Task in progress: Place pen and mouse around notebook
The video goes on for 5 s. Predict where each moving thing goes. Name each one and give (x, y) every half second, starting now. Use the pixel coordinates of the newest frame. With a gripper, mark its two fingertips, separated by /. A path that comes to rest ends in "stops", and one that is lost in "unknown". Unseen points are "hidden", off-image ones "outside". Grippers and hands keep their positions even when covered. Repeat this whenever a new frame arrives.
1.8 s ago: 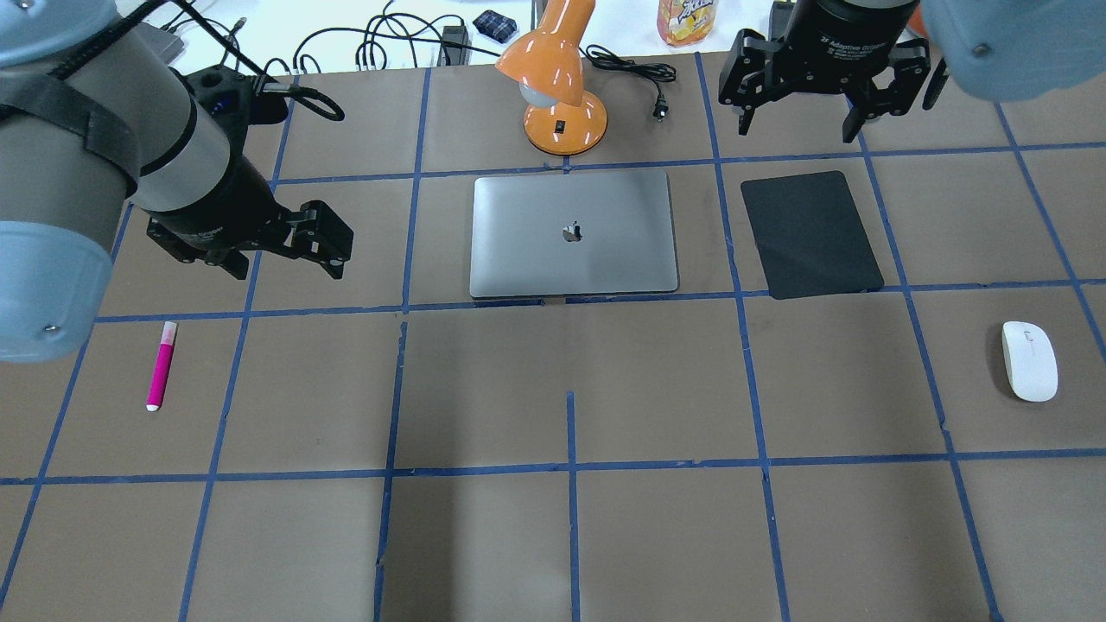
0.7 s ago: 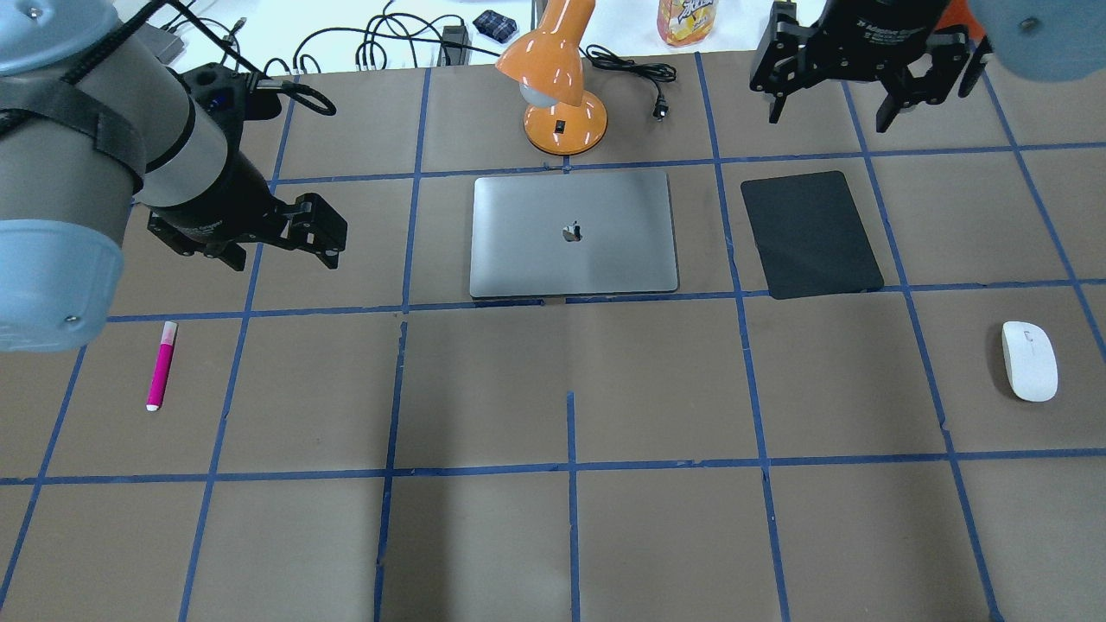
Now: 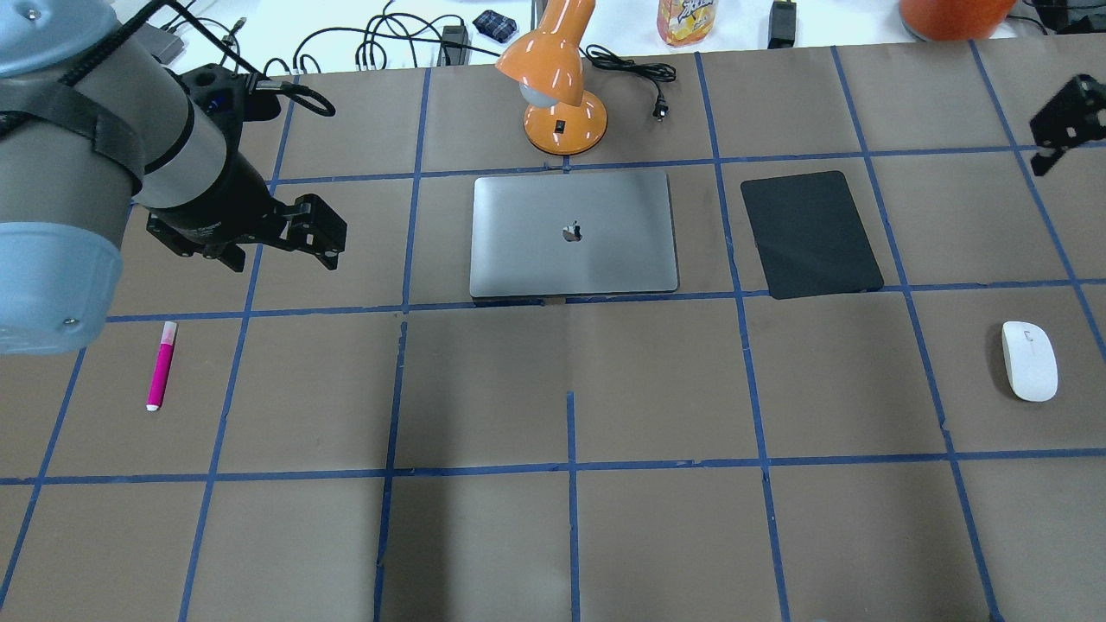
pink pen: (161, 365) (161, 365) (161, 365) (161, 365) (161, 365) (161, 365) (161, 365) (161, 365) (161, 365) (162, 365) (176, 343)
white computer mouse: (1028, 361) (1028, 361) (1028, 361) (1028, 361) (1030, 348) (1034, 319) (1039, 289) (955, 220) (865, 196) (813, 224) (810, 227)
robot's left gripper: (249, 264)/(333, 262) (221, 278)/(304, 271) (131, 315)/(211, 303) (49, 352)/(130, 339) (68, 374)/(139, 364) (98, 373)/(162, 365) (130, 368)/(185, 360) (146, 370)/(182, 365) (157, 371)/(174, 368) (159, 370)/(171, 369) (143, 356)/(155, 354)
robot's right gripper: (1039, 170)/outside (1046, 289)/outside (1004, 342)/(1071, 348) (997, 353)/(1061, 359) (997, 359)/(1058, 364) (1010, 357)/(1054, 361) (1014, 294)/(1060, 294) (945, 195)/(990, 189) (829, 199)/(869, 195) (790, 225)/(828, 223) (788, 234)/(828, 232)

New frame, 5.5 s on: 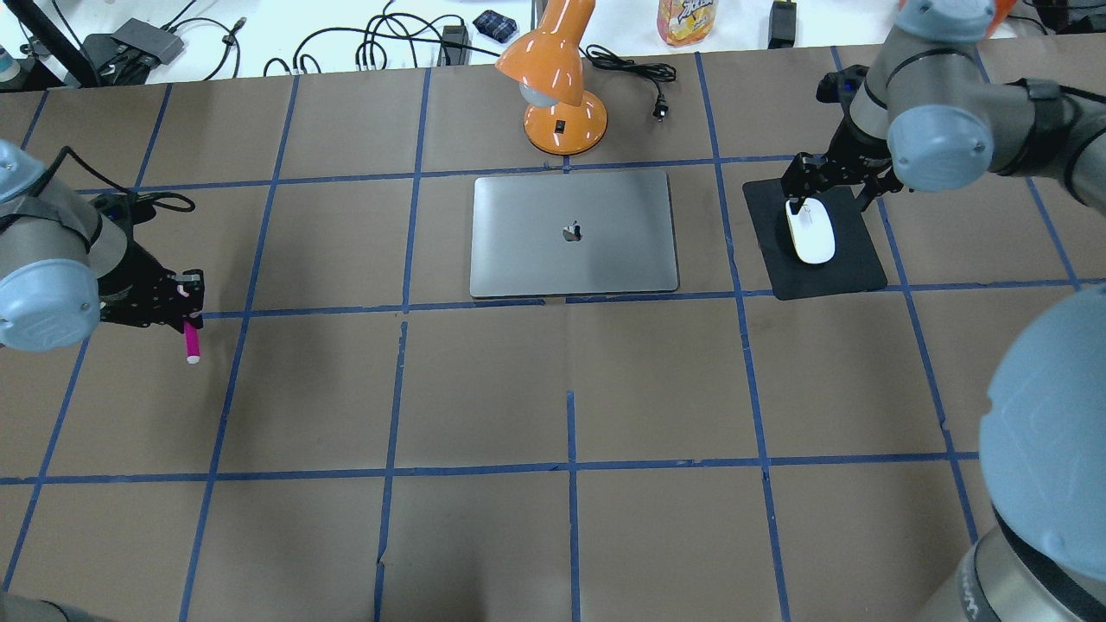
pink pen: (190, 321) (304, 302) (413, 320) (495, 340) (531, 345) (567, 350) (574, 356) stops
robot's left gripper: (186, 328)/(198, 324) (308, 307)/(318, 301) (419, 328)/(427, 320) (501, 348)/(507, 339) (552, 359)/(556, 348) (575, 357)/(576, 346) (577, 359)/(578, 345) (555, 355)/(570, 308) (473, 321)/(514, 272) (375, 297)/(434, 262) (267, 276)/(340, 262)
robot's right gripper: (795, 209)/(856, 207) (774, 170)/(849, 170) (740, 174)/(832, 178) (728, 187)/(822, 193) (729, 190)/(823, 196) (731, 192)/(826, 197) stops

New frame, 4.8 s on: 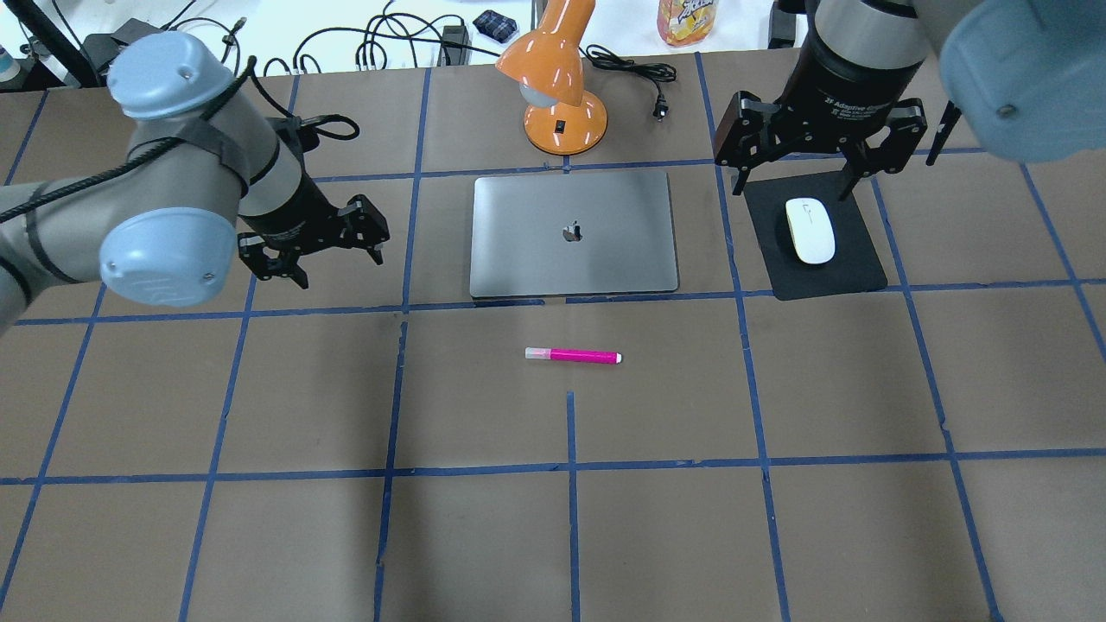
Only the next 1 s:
robot's left gripper: (312, 282)/(379, 260) (228, 272)/(310, 261) (242, 263)/(329, 256)

